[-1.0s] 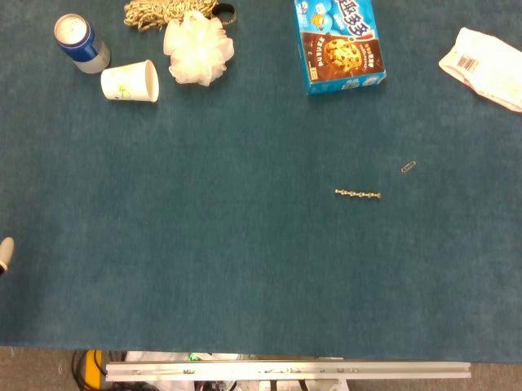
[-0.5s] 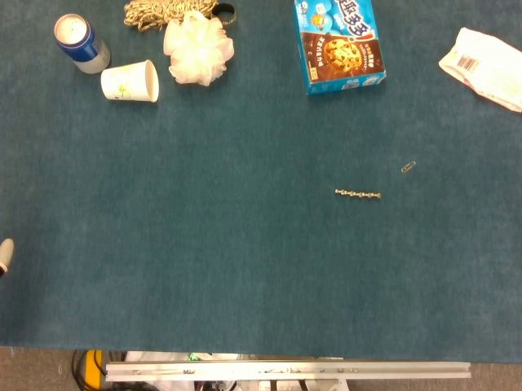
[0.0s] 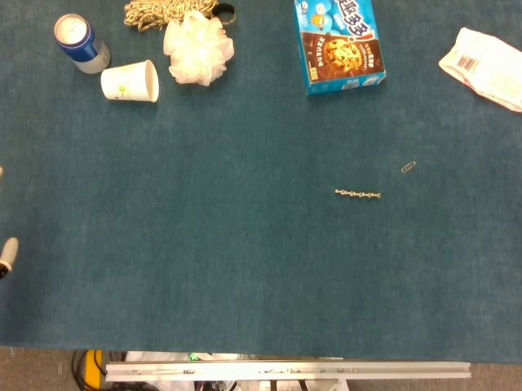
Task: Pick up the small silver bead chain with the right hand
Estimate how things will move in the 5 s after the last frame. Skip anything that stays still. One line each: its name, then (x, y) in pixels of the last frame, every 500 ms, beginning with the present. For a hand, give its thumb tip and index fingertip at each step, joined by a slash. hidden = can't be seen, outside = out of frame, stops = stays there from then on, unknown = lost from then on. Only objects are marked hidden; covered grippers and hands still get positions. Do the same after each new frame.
small silver bead chain: (358, 194) (358, 194) (358, 194) (358, 194) (358, 194) (357, 196) (359, 196) (360, 196) (360, 196) (360, 197) (372, 189)
left robot hand: (13, 240)/(0, 170) (18, 242)/(5, 170) (16, 247)/(4, 175) (20, 248)/(8, 178) (17, 247)/(5, 177) (12, 246)/(2, 177) stops
right robot hand: outside (467, 225)/(458, 196) (409, 207)/(399, 188) (376, 199)/(366, 182) (358, 201)/(349, 185) (347, 205)/(341, 193) (346, 205)/(341, 195) (347, 202)/(343, 192) (347, 203)/(343, 193) (347, 204)/(344, 195) (357, 195)/(354, 186)

